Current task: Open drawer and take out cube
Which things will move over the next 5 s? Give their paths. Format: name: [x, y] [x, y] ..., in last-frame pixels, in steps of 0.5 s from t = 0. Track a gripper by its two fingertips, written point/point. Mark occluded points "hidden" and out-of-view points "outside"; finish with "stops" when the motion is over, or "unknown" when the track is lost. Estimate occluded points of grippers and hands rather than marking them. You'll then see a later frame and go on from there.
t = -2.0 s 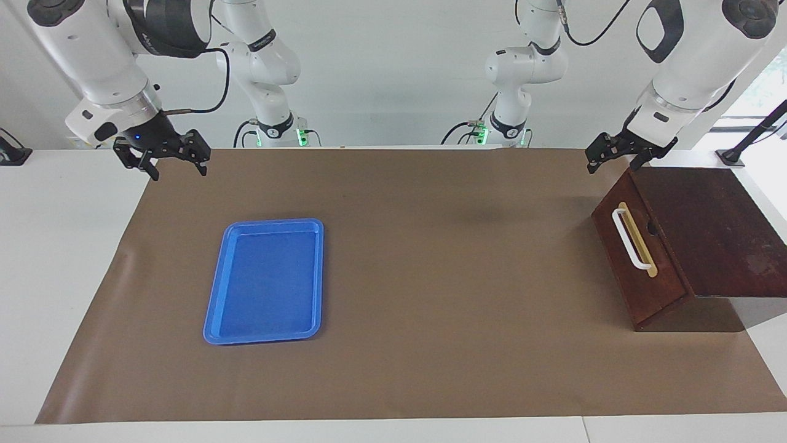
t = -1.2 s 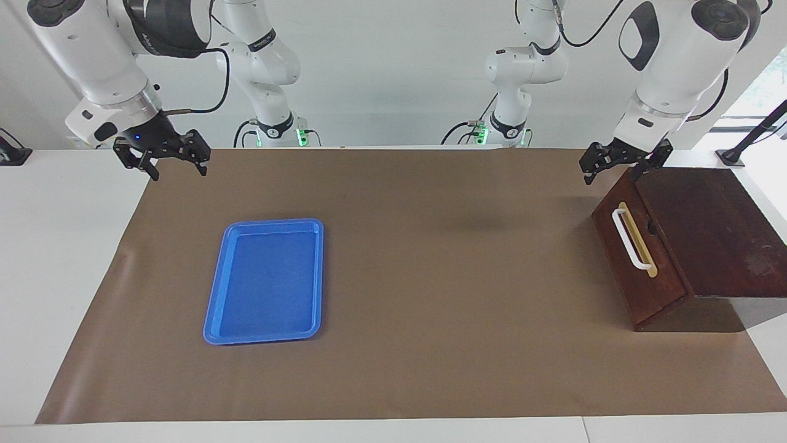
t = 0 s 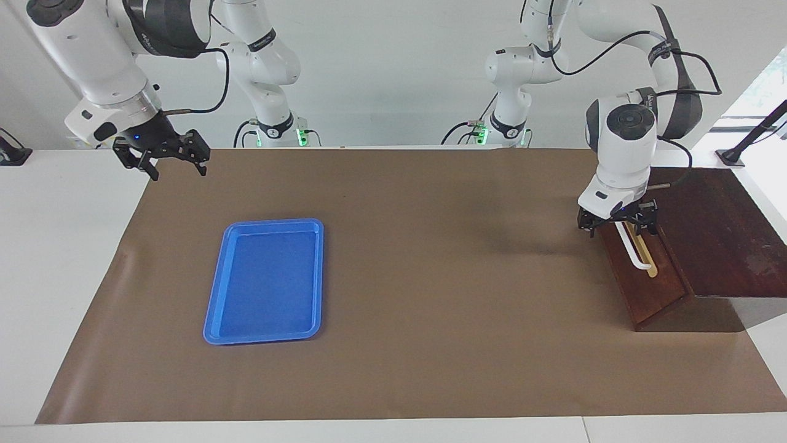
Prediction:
yellow cube: hidden hidden hidden hidden hidden hidden [623, 219] [603, 218] stops
wooden drawer with white handle: [686, 244] [686, 244] [686, 244] [686, 244] [686, 244] [685, 244] [653, 244] [631, 242] stops
robot's left gripper: [595, 235]/[636, 232] [598, 241]/[638, 238] [577, 246]/[617, 242] [563, 245]/[603, 241] [604, 246]/[645, 241] [590, 253]/[629, 248] [554, 256]/[591, 251] [534, 254]/[570, 250] [534, 249]/[571, 244] [540, 233]/[576, 223] [597, 219]/[619, 196]

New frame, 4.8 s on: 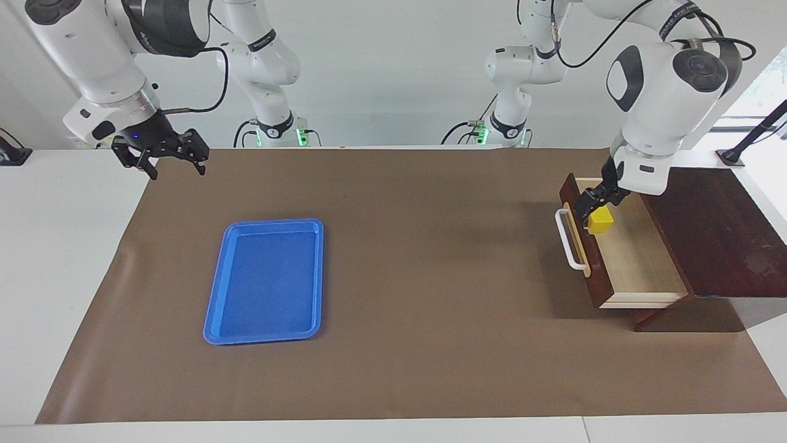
yellow cube: [599, 219] [599, 219] [599, 218] [598, 214] [597, 213] [599, 220] [599, 220] [599, 220] [600, 219] [602, 207] [542, 201]
robot's left gripper: [580, 220]/[611, 204] [624, 229]/[629, 200] [632, 237]/[617, 207] [624, 229]/[609, 200] [623, 229]/[607, 200] [632, 227]/[615, 198] [614, 232]/[598, 203] [611, 233]/[595, 205] [606, 230]/[596, 214] [633, 209]/[621, 191] [563, 213]/[551, 195]
robot's right gripper: [156, 176]/[201, 172] [156, 176]/[201, 172] [156, 176]/[200, 172] [156, 174]/[200, 170] [155, 172]/[199, 168] [159, 171]/[202, 169] [161, 170]/[203, 170] [161, 170]/[204, 170] [161, 170]/[204, 170] [162, 170]/[204, 169] [197, 165]/[235, 170]

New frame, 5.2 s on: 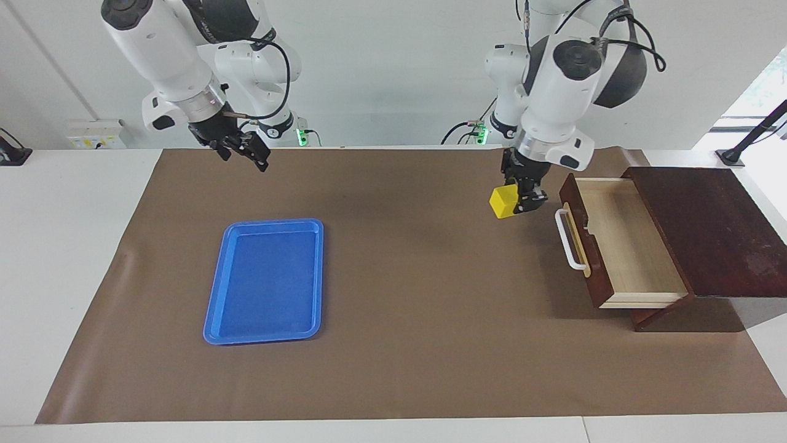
yellow cube: [504, 202] [471, 205] [458, 204] [453, 202] [448, 201] [440, 202] [438, 203] [439, 202] stops
robot's left gripper: [517, 212]/[507, 194] [475, 214]/[464, 198] [470, 212]/[459, 196] [466, 210]/[455, 194] [462, 210]/[452, 194] [452, 211]/[443, 195] stops
robot's right gripper: [230, 158]/[264, 168] [310, 137]/[332, 157] [359, 150]/[374, 176] [389, 170]/[404, 198] [412, 195]/[426, 225] [428, 197]/[445, 226] [427, 197]/[443, 227] [429, 195]/[445, 224] [432, 192]/[449, 221] [432, 193]/[448, 221] [437, 201]/[448, 219]

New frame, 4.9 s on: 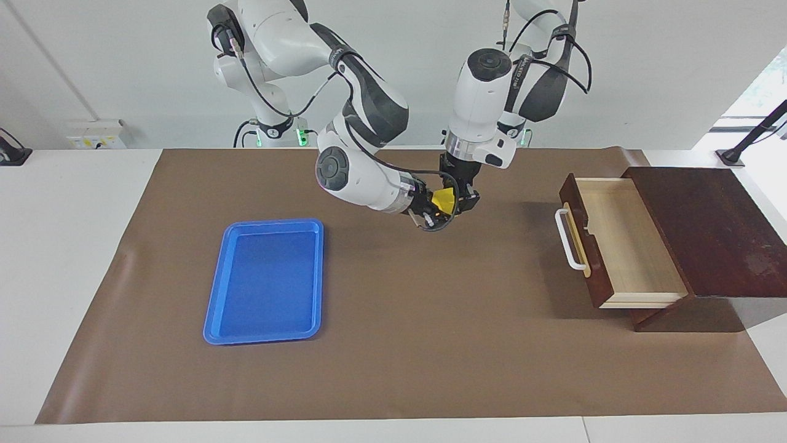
yellow cube: [445, 201] [445, 201] [443, 203] [405, 220] [342, 238] [301, 242] [276, 252] [272, 257] [268, 259] stops
wooden drawer with white handle: [626, 242] [626, 242] [626, 242] [626, 242] [630, 241] [667, 243] [687, 244] stops
robot's left gripper: [457, 213]/[447, 198] [458, 214]/[447, 196] [500, 219]/[482, 191] [553, 239]/[540, 210] [587, 251]/[576, 221] [631, 251]/[619, 223] [646, 249]/[635, 221] [622, 227]/[620, 197] [602, 182]/[623, 159] [591, 174]/[623, 160] [586, 168]/[621, 157]
robot's right gripper: [437, 201]/[448, 219] [437, 201]/[448, 218] [437, 201]/[447, 219] [395, 218]/[402, 238] [335, 235]/[338, 255] [284, 239]/[286, 257] [275, 247]/[277, 265] [271, 257]/[271, 276] [268, 257]/[269, 275] [264, 251]/[266, 277] [264, 242]/[269, 271]

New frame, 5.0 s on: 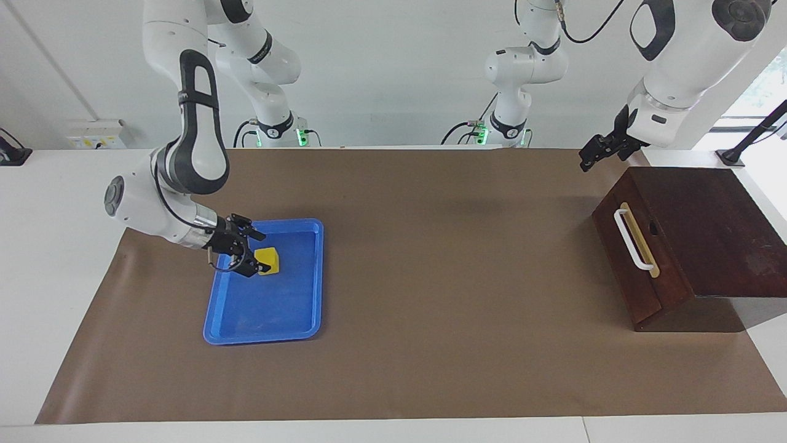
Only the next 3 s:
robot's right gripper: [263, 240]/[268, 269] [236, 194]/[246, 220] [203, 157]/[233, 169] [166, 149]/[210, 146] [141, 161]/[191, 155] [149, 176]/[195, 171] [156, 166]/[201, 162]

